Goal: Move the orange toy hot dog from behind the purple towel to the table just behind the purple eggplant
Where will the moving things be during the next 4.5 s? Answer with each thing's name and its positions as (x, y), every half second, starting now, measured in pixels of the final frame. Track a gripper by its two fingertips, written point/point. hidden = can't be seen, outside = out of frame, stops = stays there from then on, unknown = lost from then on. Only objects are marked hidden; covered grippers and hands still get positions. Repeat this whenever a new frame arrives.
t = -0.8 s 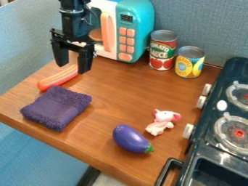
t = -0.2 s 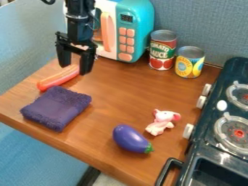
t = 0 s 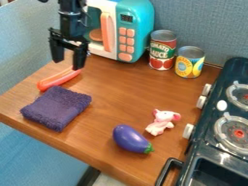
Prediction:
orange toy hot dog: (59, 78) (59, 78) (61, 73) (66, 61) (70, 48) (103, 61) (119, 81) (126, 95) (128, 100) (129, 101)
black robot gripper: (58, 61)/(77, 69) (52, 67)/(70, 75) (51, 67)/(67, 74) (57, 57)/(71, 65) (63, 48)/(75, 55) (97, 62)/(109, 69) (113, 82)/(124, 89) (120, 96)/(131, 103) (120, 101)/(137, 107) (114, 89)/(134, 97)

